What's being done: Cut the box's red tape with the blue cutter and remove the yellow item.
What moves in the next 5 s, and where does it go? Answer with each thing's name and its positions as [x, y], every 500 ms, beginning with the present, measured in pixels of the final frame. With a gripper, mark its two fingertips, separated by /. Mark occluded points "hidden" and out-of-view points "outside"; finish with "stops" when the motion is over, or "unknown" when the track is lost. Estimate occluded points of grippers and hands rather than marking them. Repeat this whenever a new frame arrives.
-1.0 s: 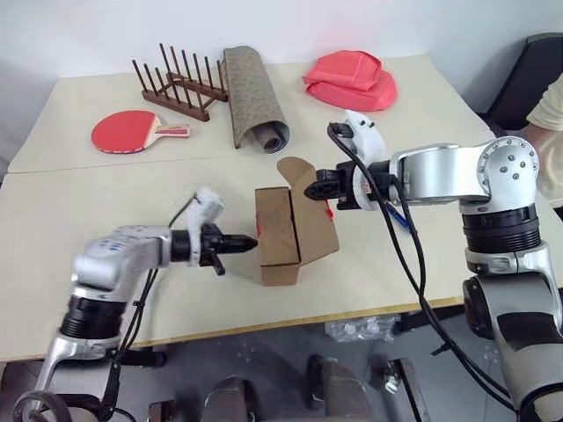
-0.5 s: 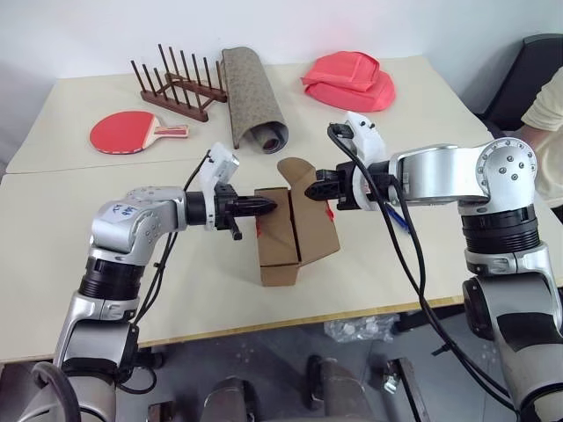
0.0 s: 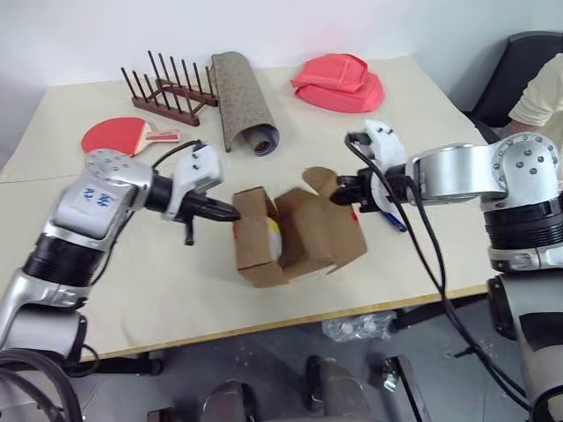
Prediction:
brown cardboard box with red tape: [296, 231] [300, 241] [304, 247] [307, 241] [301, 229] [305, 233] [310, 235] [319, 232] [320, 235] [315, 237] [302, 233]
yellow and white egg-shaped item: [266, 240] hidden hidden [276, 247] [267, 246] [270, 244] [275, 241] [279, 241] [277, 241] [277, 223] [259, 182]
left gripper: [240, 214]/[239, 217] [233, 203]/[231, 206] [237, 195]/[235, 198] [262, 221]/[260, 224] [241, 231]/[239, 235] [239, 237]/[237, 240] [234, 238]/[233, 244] [269, 189]/[268, 222] [278, 224]/[274, 251] [276, 215]/[276, 234] [257, 175]/[260, 185]
right gripper: [330, 197]/[330, 200] [332, 208]/[332, 211] [333, 213]/[333, 216] [331, 203]/[331, 206] [326, 182]/[326, 186] [333, 197]/[333, 200] [340, 202]/[341, 204] [380, 181]/[367, 207] [397, 190]/[379, 226] [399, 183]/[386, 225] [406, 168]/[401, 215]

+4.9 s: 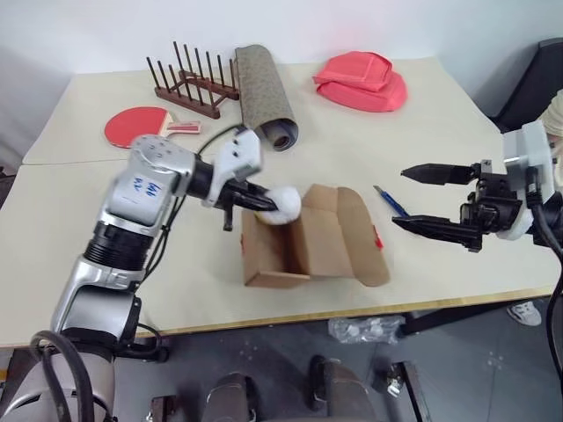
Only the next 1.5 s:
brown cardboard box with red tape: [311, 238] [302, 226] [304, 226] [299, 227]
yellow and white egg-shaped item: [277, 206] [177, 183] [137, 204] [132, 186]
left gripper: [274, 193]/[278, 208] [179, 178]/[183, 185] [108, 182]/[140, 200] [121, 213]/[152, 241]
right gripper: [400, 173]/[391, 219] [409, 159]/[407, 202] [406, 159]/[404, 198] [426, 192]/[421, 227]

